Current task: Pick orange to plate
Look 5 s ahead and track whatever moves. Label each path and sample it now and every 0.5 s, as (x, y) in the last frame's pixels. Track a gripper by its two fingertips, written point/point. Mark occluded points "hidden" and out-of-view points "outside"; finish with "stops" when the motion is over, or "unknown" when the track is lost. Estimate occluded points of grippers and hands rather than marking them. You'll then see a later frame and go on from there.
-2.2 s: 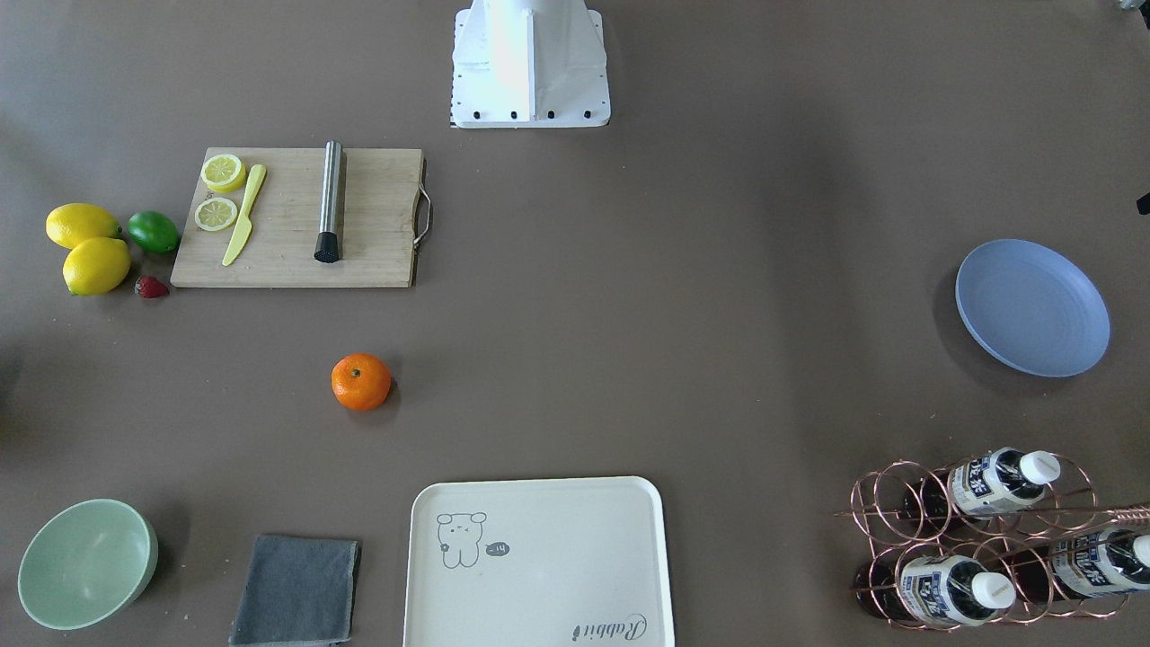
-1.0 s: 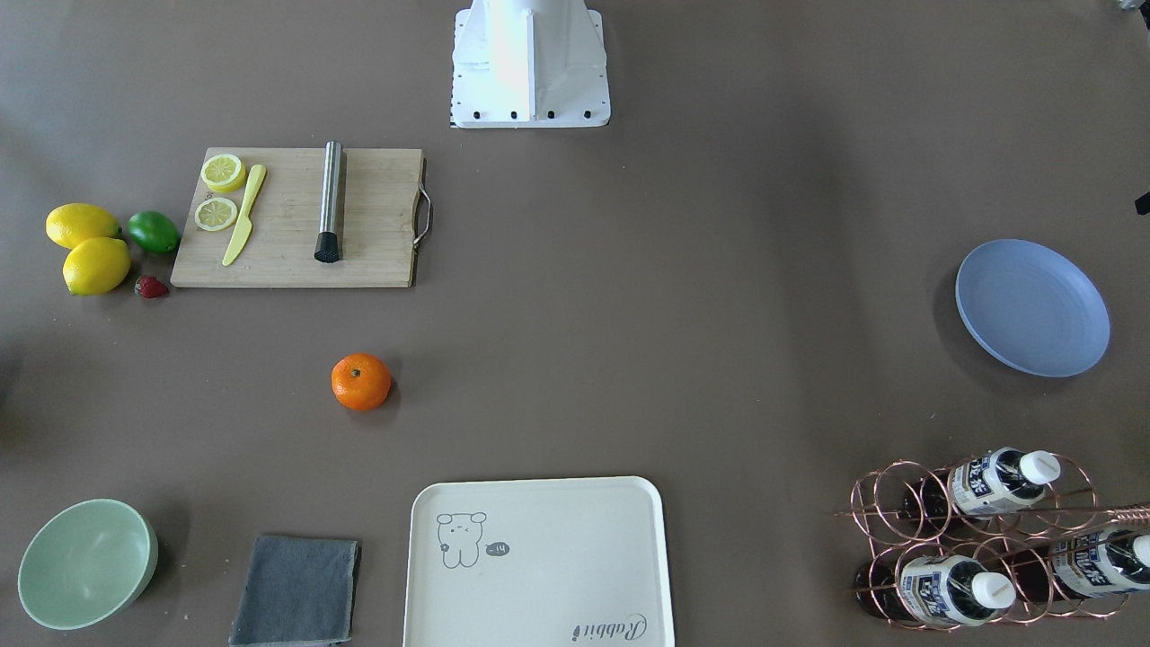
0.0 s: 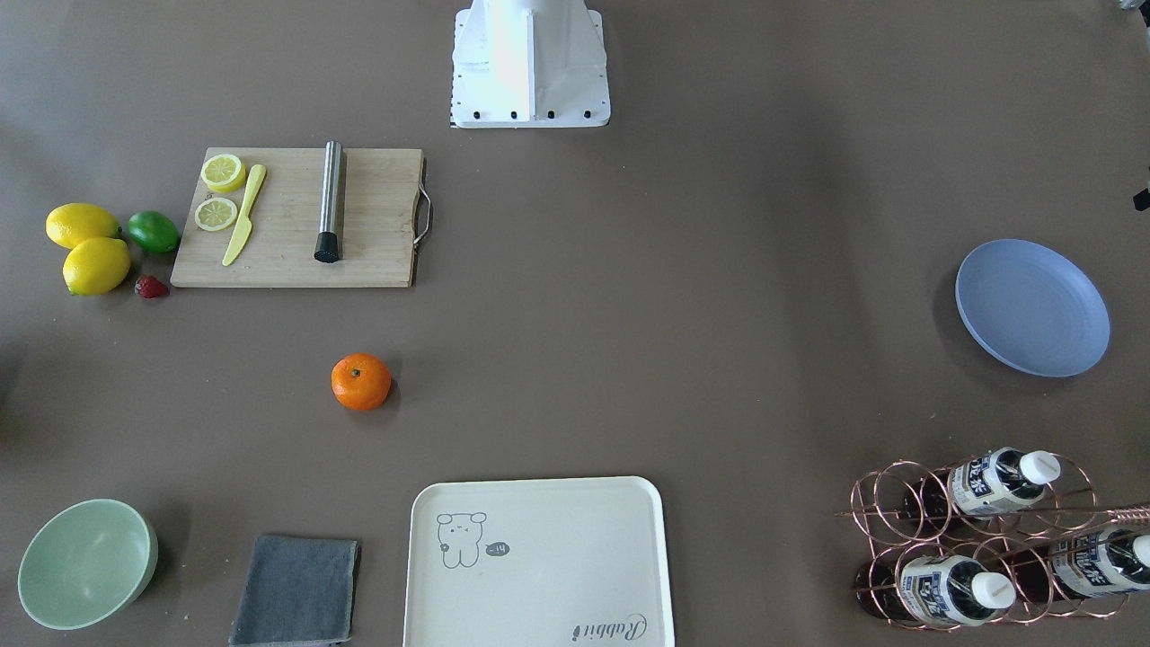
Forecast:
blue plate: (1031, 307) (1031, 307) (1031, 307) (1031, 307) (1031, 307) (1031, 307) (1031, 307) (1031, 307) (1028, 308) (1024, 309) (982, 317)
robot's left gripper: outside outside outside/(1148, 201) outside/(1148, 200) outside outside outside/(1141, 286) outside/(1104, 304) (1137, 316)/(1088, 310) (1107, 318)/(1103, 317) (1051, 311)/(1048, 311)

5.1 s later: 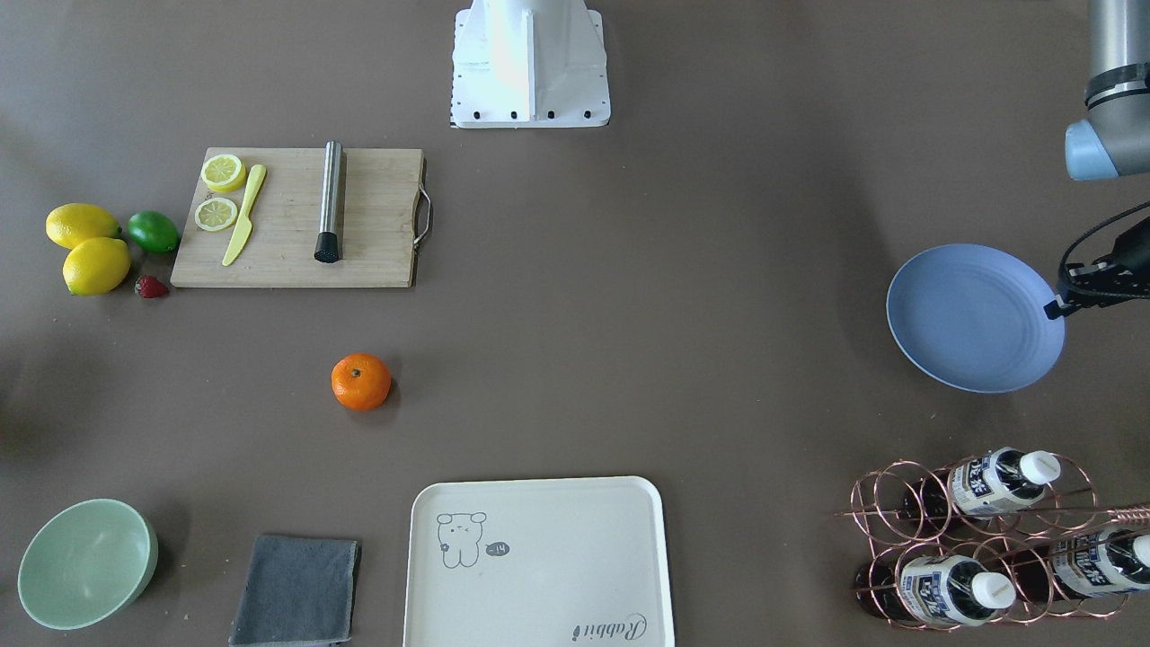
blue plate: (976, 318) (814, 296) (652, 273) (553, 257) (529, 252) stops
orange: (361, 381) (361, 381) (361, 381) (361, 381) (361, 381) (361, 381) (375, 362) (393, 339) (411, 315) (448, 289) (484, 264)
robot's left gripper: (1035, 308)/(1033, 308) (874, 276)/(872, 276) (697, 255)/(695, 256) (614, 240)/(612, 240) (608, 238)/(605, 238) (609, 239)/(607, 239) (616, 238)/(599, 239) (639, 235)/(586, 238) (698, 258)/(643, 261) (830, 285)/(772, 285) (854, 280)/(795, 279)
robot's right gripper: outside (136, 287)/(59, 314) (264, 310)/(190, 333) (344, 337)/(274, 356) (377, 360)/(308, 377) (388, 367)/(321, 383) (394, 378)/(339, 391) (393, 376)/(342, 389) (438, 307)/(386, 319) (528, 230)/(480, 237) (544, 229)/(499, 234)

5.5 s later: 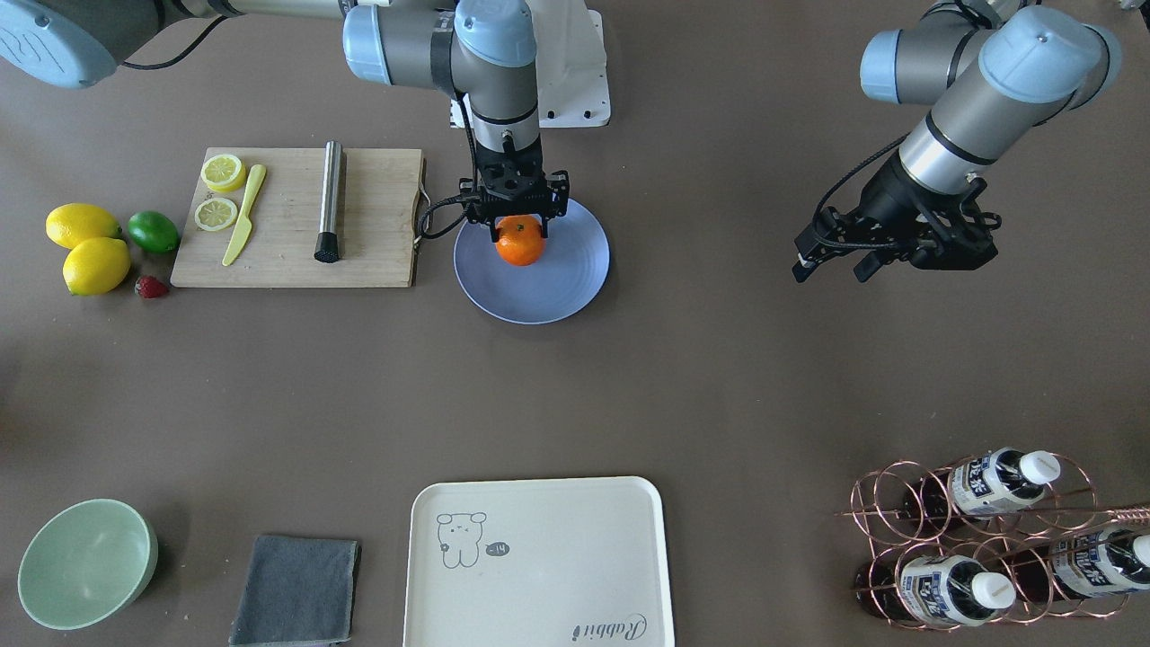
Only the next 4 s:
robot's left gripper: (857, 278)/(798, 277) (857, 277)/(798, 277) (876, 269)/(817, 269) (1043, 265)/(975, 258) outside/(1136, 238) outside stops
robot's right gripper: (545, 237)/(500, 241) (552, 234)/(493, 240) (490, 253)/(422, 260) (202, 312)/(119, 331) outside outside stops

